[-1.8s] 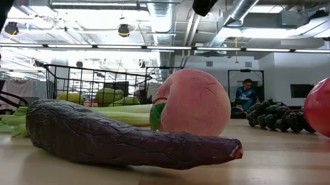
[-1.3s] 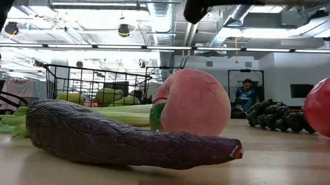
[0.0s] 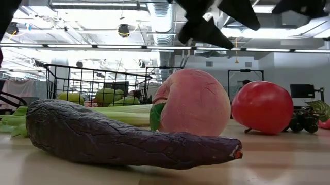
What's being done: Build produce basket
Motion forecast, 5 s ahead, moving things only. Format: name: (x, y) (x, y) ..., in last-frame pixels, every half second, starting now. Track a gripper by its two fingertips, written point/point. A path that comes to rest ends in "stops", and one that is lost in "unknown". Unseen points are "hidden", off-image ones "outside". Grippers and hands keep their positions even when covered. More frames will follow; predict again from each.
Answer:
red apple: (262, 107) (260, 108) (262, 108) (259, 105) (238, 92) (200, 64) (156, 44) (119, 45) (99, 69) (95, 80) (90, 91)
robot's left gripper: (235, 45)/(259, 27) (256, 76)/(281, 67) (253, 99)/(279, 95) (254, 98)/(273, 94) (235, 80)/(251, 77) (201, 57)/(212, 57) (152, 32)/(161, 35) (117, 38)/(127, 41) (96, 66)/(107, 69) (91, 71)/(107, 76) (124, 55)/(140, 54)
robot's right gripper: outside/(277, 14) outside/(293, 14) outside/(299, 15) outside/(299, 16) outside/(298, 17) outside/(297, 17) outside/(295, 18) outside/(292, 18) outside/(290, 19) outside/(293, 20) (312, 20)/(317, 40)

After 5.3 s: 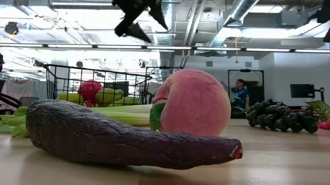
bunch of dark grapes: (285, 116) (285, 116) (285, 116) (285, 116) (284, 116) (284, 116) (286, 117) (286, 117) (286, 117) (286, 117) (273, 115)
robot's left gripper: (152, 41)/(167, 30) (162, 30)/(174, 12) (169, 24)/(179, 3) (181, 33)/(193, 10) (185, 44)/(197, 23) (184, 46)/(195, 24) stops
robot's right gripper: (323, 22)/outside outside (324, 70)/outside (290, 87)/(298, 89) (294, 104)/(302, 105) (292, 108)/(297, 108) (297, 124)/(302, 124) (296, 126)/(301, 126) (296, 126)/(301, 126) (297, 126)/(300, 126) (292, 124)/(291, 125)

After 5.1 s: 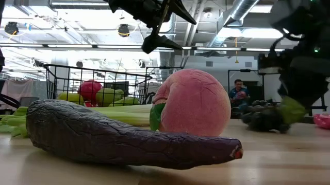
bunch of dark grapes: (271, 115) (257, 113) stops
robot's left gripper: (183, 47)/(195, 25) (188, 38)/(198, 14) (201, 40)/(214, 10) (216, 18)/outside (217, 9)/outside (217, 10)/outside (217, 11)/outside outside outside outside outside
robot's right gripper: (285, 120)/(283, 123) (273, 62)/(271, 81) outside outside outside outside outside outside outside outside outside

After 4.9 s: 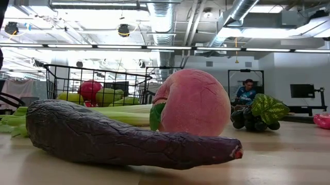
robot's right gripper: outside outside outside outside outside outside outside outside outside (321, 125)/outside (306, 65)/outside

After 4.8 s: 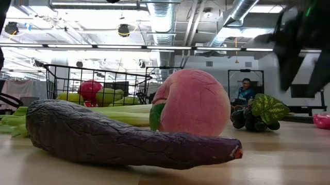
bunch of dark grapes: (257, 114) (257, 114) (257, 114) (257, 114) (257, 114) (254, 114) hidden (223, 115) stops
red-orange mango: hidden hidden hidden hidden (317, 114) (297, 113) (224, 110) (215, 113) (215, 112) (210, 103) (170, 59)
pink peach with leaf: (192, 104) (192, 104) (192, 104) (192, 104) (192, 104) (192, 104) (190, 104) (184, 103) stops
robot's left gripper: outside outside outside outside (226, 19)/outside (215, 44)/(231, 4) (207, 54)/(222, 16) (208, 80)/(208, 61) (191, 124)/(185, 120) (189, 126)/(191, 122) (171, 69)/(178, 63)
robot's right gripper: (284, 97)/(311, 101) outside outside (301, 80)/(327, 82) outside (316, 102)/outside (240, 55)/(258, 65) (265, 18)/(283, 37) (276, 23)/(296, 43) (277, 21)/(297, 42) (294, 15)/(316, 37)

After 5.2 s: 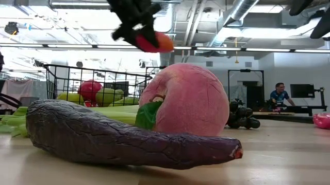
red-orange mango: (154, 42) (111, 55) (97, 58) (88, 73) (77, 96) stops
pink peach with leaf: (184, 103) (184, 103) (184, 103) (184, 103) (184, 103) (184, 103) (184, 102) (184, 101) (184, 101) (185, 96) (183, 82)
robot's left gripper: (150, 53)/(158, 49) (100, 59)/(106, 61) (87, 61)/(92, 62) (78, 60)/(83, 62) (112, 55)/(118, 43) (153, 26)/outside (189, 42)/outside (195, 32)/outside (202, 95)/(223, 77) (203, 103)/(224, 84) (197, 73)/(216, 62)
robot's right gripper: (291, 17)/(314, 39) (285, 21)/(306, 42) (285, 21)/(307, 42) (286, 21)/(306, 42) (293, 17)/(314, 40) (308, 13)/(328, 36) outside outside outside outside outside

